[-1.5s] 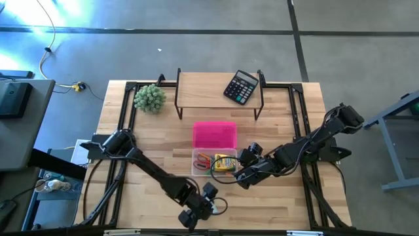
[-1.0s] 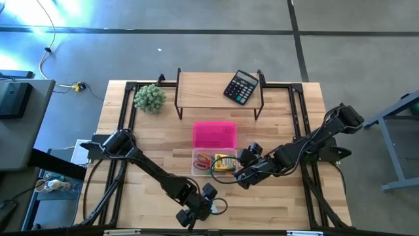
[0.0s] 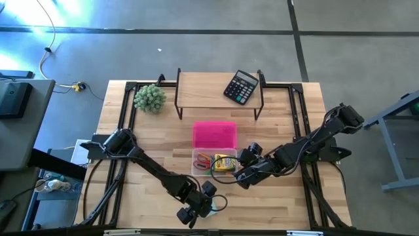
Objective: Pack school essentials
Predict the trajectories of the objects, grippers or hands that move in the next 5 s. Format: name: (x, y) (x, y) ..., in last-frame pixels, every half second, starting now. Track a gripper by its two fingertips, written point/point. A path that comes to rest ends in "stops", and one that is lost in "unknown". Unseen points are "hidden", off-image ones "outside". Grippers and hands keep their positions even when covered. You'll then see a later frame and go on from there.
robot's left gripper: (211, 201)/(198, 215) (212, 200)/(201, 214) (209, 202)/(198, 216) (208, 201)/(196, 215) (206, 204)/(193, 218) (205, 203)/(192, 217) (204, 205)/(192, 217) (203, 205)/(193, 216) (203, 205)/(194, 215) (203, 204)/(195, 213) (206, 197)/(198, 206)

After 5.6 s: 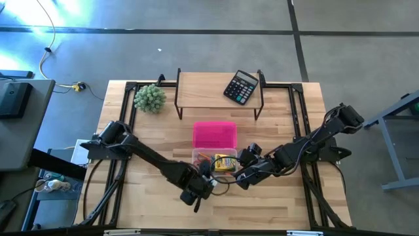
blue sticky note pad: (206, 184) hidden hidden hidden hidden hidden (204, 165) stops
robot's left gripper: (209, 179)/(202, 189) (208, 164)/(203, 174) (209, 159)/(205, 170) (208, 155)/(205, 167) (207, 154)/(203, 167) (207, 154)/(204, 168) (207, 154)/(204, 167) (207, 152)/(204, 169) (206, 150)/(205, 168) (206, 163)/(202, 181) (201, 168)/(196, 187)

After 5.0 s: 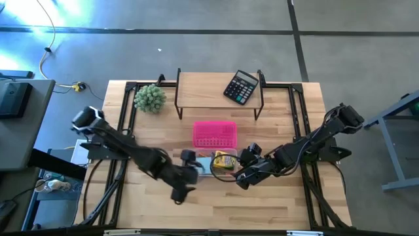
robot's left gripper: (201, 168)/(196, 187) (186, 167)/(178, 186) (173, 160)/(164, 179) (164, 154)/(153, 172) (153, 147)/(142, 165) (152, 143)/(142, 162) (159, 150)/(148, 168) (159, 152)/(148, 170) (160, 153)/(151, 170) (163, 140)/(158, 159) (166, 133)/(162, 151)
robot's right gripper: (231, 173)/(238, 158) (231, 173)/(238, 158) (230, 165)/(238, 148) (230, 163)/(236, 146) (247, 150)/(249, 130) (266, 145)/(266, 123) (274, 156)/(268, 137) (276, 162)/(268, 143) (273, 165)/(265, 147) (266, 152)/(264, 135) (263, 141)/(265, 124)

